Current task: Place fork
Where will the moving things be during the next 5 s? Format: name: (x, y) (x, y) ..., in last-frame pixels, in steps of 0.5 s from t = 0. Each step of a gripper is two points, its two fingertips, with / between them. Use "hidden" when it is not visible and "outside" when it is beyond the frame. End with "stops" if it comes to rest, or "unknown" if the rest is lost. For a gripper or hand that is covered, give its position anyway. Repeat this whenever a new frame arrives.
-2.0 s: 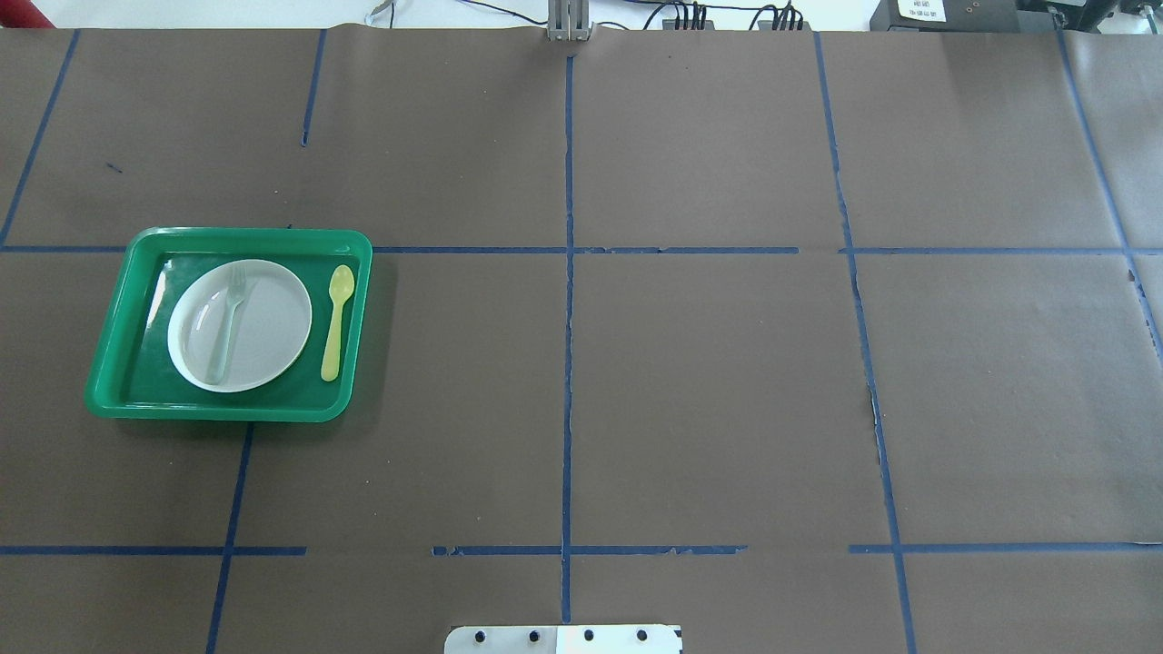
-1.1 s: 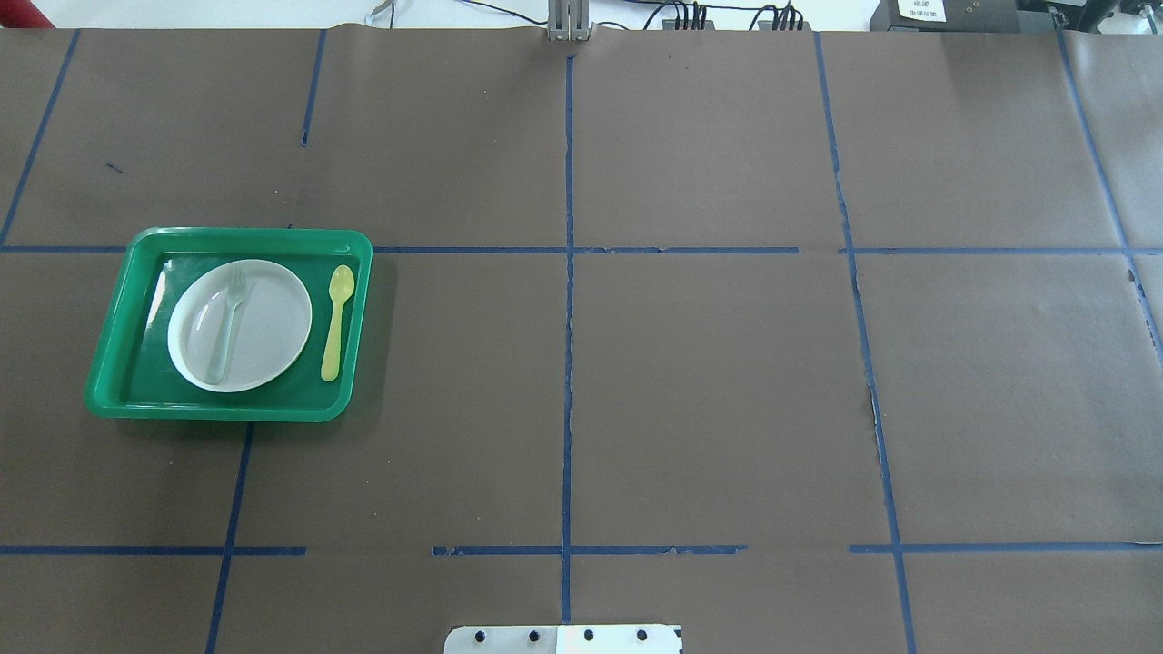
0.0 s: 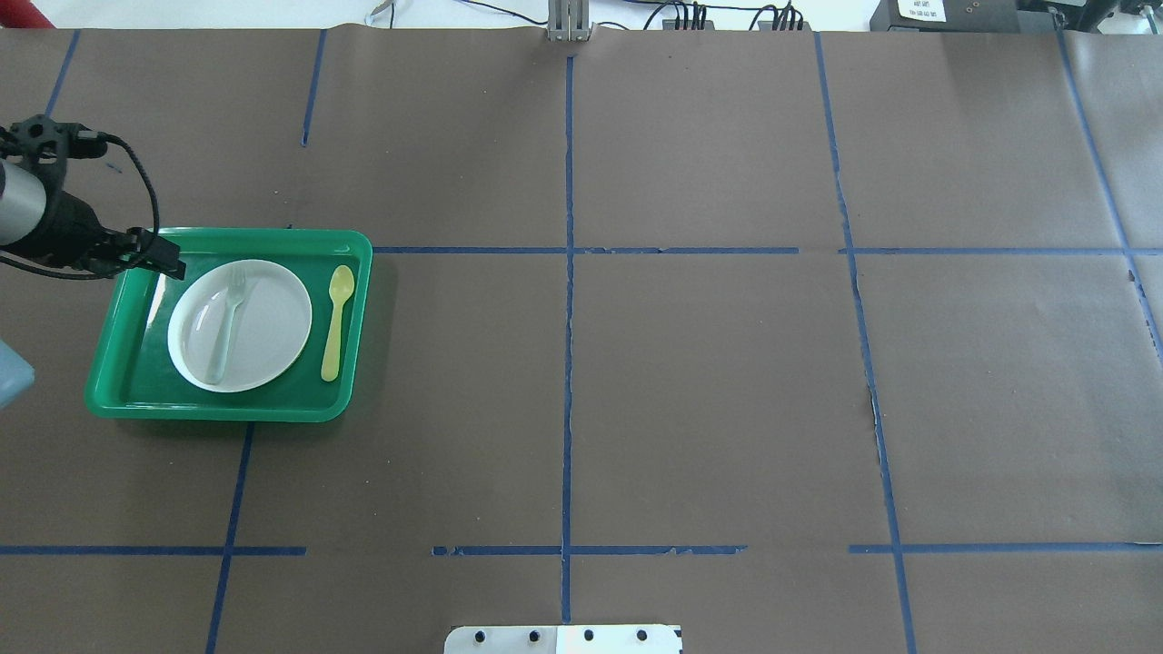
pale green plastic fork: (227, 325) (227, 325) (227, 325) (227, 325) (227, 325) (227, 325) (228, 325) (227, 324) (154, 330) (125, 327) (139, 316)
black robot gripper: (182, 274)/(154, 271) (237, 305)/(210, 300) (246, 316)/(217, 311) (248, 324)/(218, 319) (248, 328)/(218, 323) (243, 330)/(218, 325) (237, 332)/(219, 327) (233, 330)/(217, 328) (161, 338)/(145, 336) (132, 335)/(116, 334) (146, 322)/(130, 321)

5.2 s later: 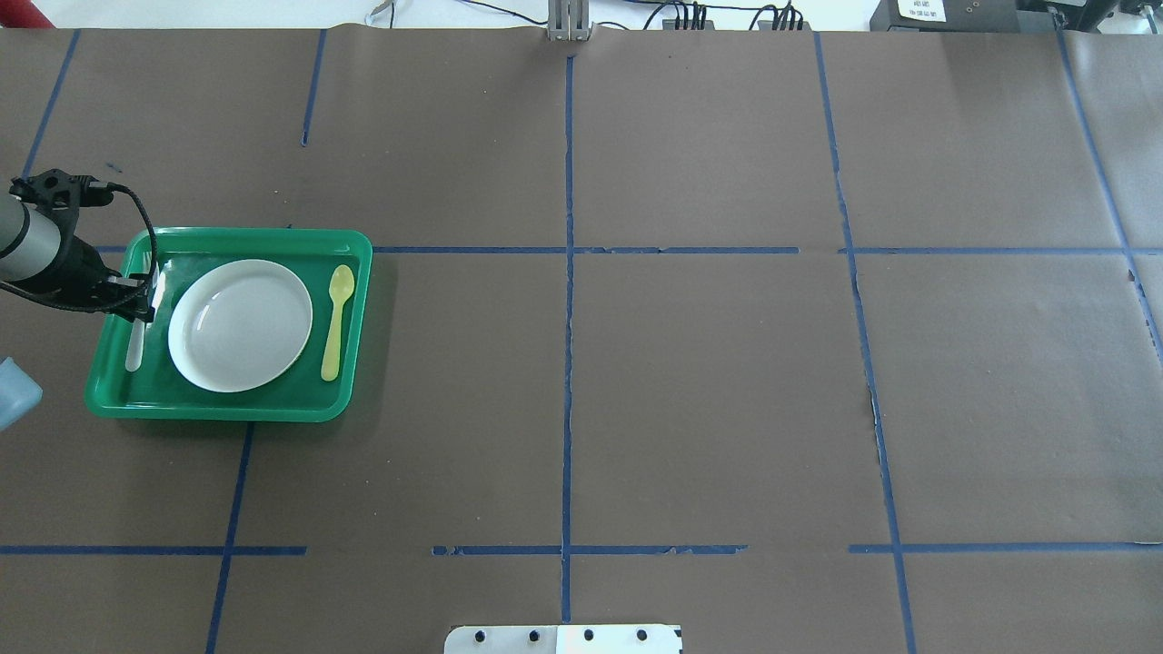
black robot gripper: (151, 318)/(134, 316) (158, 312)/(140, 310) (166, 310)/(140, 307) (156, 281)/(124, 280) (64, 250)/(48, 248) outside outside outside outside outside outside

